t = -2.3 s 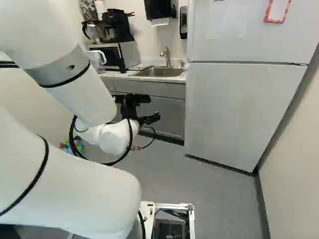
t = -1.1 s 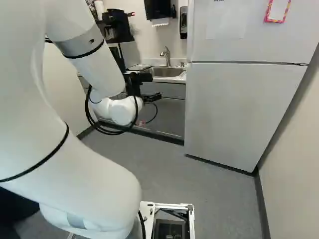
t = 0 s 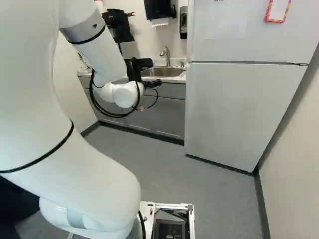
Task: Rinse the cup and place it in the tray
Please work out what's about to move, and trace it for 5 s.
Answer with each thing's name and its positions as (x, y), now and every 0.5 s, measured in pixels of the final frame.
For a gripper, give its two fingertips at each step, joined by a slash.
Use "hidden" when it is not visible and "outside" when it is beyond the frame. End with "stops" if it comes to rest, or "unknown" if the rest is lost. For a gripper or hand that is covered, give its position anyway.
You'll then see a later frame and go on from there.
black robot gripper: (160, 81)/(134, 80) (161, 78)/(134, 77) (161, 76)/(135, 75) (161, 73)/(135, 72) (161, 70)/(134, 69) (160, 66)/(134, 65) (160, 62)/(134, 61) (160, 57)/(134, 56) (159, 51)/(133, 50) (159, 46)/(133, 46) (159, 46)/(133, 46)

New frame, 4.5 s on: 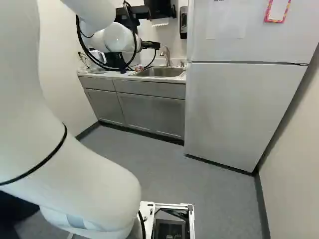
dark blue cup: (122, 66) (122, 66) (121, 67) (120, 68) (118, 69) (120, 70) (124, 72) (122, 74) (120, 76) (116, 79) (112, 82)
metal faucet handle: (167, 50) (167, 50) (167, 50) (167, 50) (167, 51) (171, 51) (178, 52) (180, 53) (181, 54) (183, 55) (186, 56)

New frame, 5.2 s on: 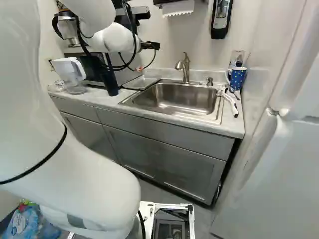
black robot gripper: (159, 47)/(133, 46) (159, 47)/(133, 46) (159, 47)/(133, 46) (163, 48)/(137, 47) (171, 50)/(146, 49) (177, 52)/(153, 51) (180, 53)/(157, 52) (183, 54)/(159, 53) (187, 54)/(163, 54) (187, 54)/(164, 54) (189, 53)/(166, 53)

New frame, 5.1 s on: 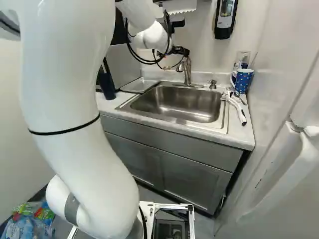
black robot gripper: (189, 53)/(166, 53) (189, 49)/(167, 49) (186, 48)/(164, 48) (182, 48)/(159, 48) (177, 49)/(154, 48) (171, 54)/(146, 53) (168, 64)/(144, 63) (169, 74)/(143, 72) (173, 82)/(146, 80) (179, 84)/(151, 81) (180, 84)/(153, 82)

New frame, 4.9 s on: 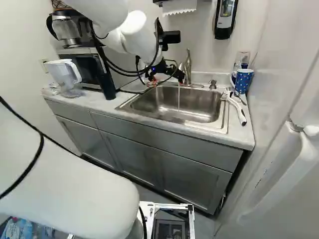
black robot gripper: (181, 84)/(154, 82) (174, 84)/(147, 82) (165, 83)/(138, 81) (156, 84)/(129, 82) (147, 83)/(121, 82) (139, 83)/(113, 81) (131, 82)/(105, 81) (125, 82)/(100, 81) stops

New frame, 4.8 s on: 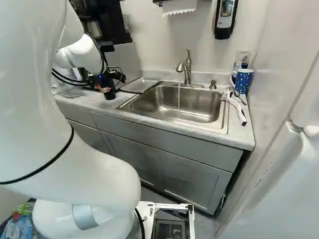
dark blue cup: (107, 87) (107, 87) (107, 87) (107, 87) (107, 87) (107, 87) (107, 87) (107, 87) (107, 87) (111, 83) (115, 77)
black robot gripper: (124, 84)/(98, 82) (123, 82)/(97, 80) (122, 80)/(97, 79) (120, 79)/(95, 78) (119, 82)/(96, 81) (119, 83)/(96, 82) (119, 83)/(98, 82) (117, 82)/(99, 82) (114, 82)/(100, 82) (117, 78)/(104, 78) (121, 74)/(108, 74)

